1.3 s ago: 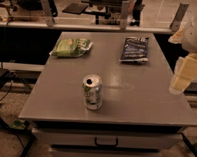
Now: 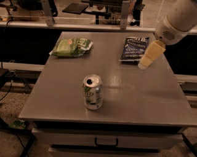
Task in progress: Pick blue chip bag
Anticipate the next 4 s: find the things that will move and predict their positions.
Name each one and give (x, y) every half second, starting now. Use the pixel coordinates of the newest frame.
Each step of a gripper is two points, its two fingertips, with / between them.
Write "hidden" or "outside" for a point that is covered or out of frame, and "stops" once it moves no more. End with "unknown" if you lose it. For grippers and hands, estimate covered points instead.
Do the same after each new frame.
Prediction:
blue chip bag: (135, 50) (135, 50) (135, 50) (135, 50) (135, 49) (137, 46) (139, 44) (139, 37) (139, 30)
robot gripper: (141, 67)/(156, 37) (135, 62)/(150, 36) (128, 58)/(143, 36) (127, 59)/(141, 42) (128, 61)/(138, 47) (132, 56)/(138, 47) (135, 51)/(138, 47) (135, 45)/(137, 42) (134, 39)/(137, 36)

